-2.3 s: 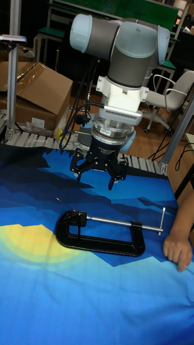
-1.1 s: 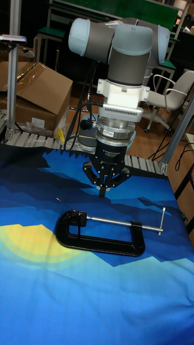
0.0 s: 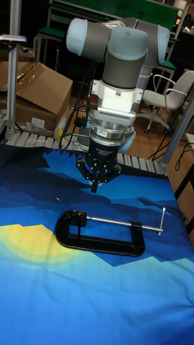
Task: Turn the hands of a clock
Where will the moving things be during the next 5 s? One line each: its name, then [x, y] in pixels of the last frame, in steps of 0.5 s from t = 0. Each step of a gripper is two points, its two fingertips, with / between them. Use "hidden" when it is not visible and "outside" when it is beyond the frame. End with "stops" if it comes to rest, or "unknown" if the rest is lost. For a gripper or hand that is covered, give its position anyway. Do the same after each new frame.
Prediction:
black two-finger gripper: [92, 192]/[95, 193] [93, 191]/[95, 192] [93, 191]/[95, 192] [93, 192]/[96, 193] [94, 193]/[97, 194] [95, 194]/[98, 195] [96, 194]/[99, 195] [99, 198]/[101, 198] [99, 211]/[102, 211] [98, 230]/[101, 231] [95, 232]/[97, 232]

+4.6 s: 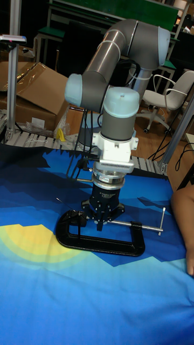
black clock hand: [79, 227] [79, 227] [79, 227] [79, 227] [79, 227] [76, 226] [72, 225] [69, 222] [66, 219] [64, 216] [64, 214]
black two-finger gripper: [98, 230]/[101, 231] [94, 232]/[97, 233] [90, 233]/[93, 234] [86, 233]/[88, 233] [82, 233]/[84, 233] [78, 231]/[80, 232] [72, 230]/[75, 230] [68, 228]/[70, 228] [64, 225]/[66, 226] [60, 223]/[63, 224] [58, 220]/[61, 221]

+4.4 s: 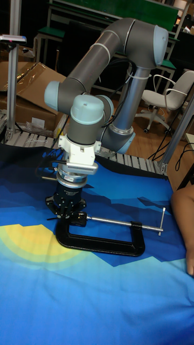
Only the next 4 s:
black clock hand: [64, 217] [64, 214] [64, 212] [65, 210] stops
black two-finger gripper: [61, 224]/[63, 224] [59, 221]/[61, 221] [56, 218]/[59, 218] [55, 215]/[58, 216] [60, 213]/[62, 214] [64, 212]/[67, 212] [70, 213]/[73, 213] [79, 218]/[82, 218] [89, 203]/[91, 204]

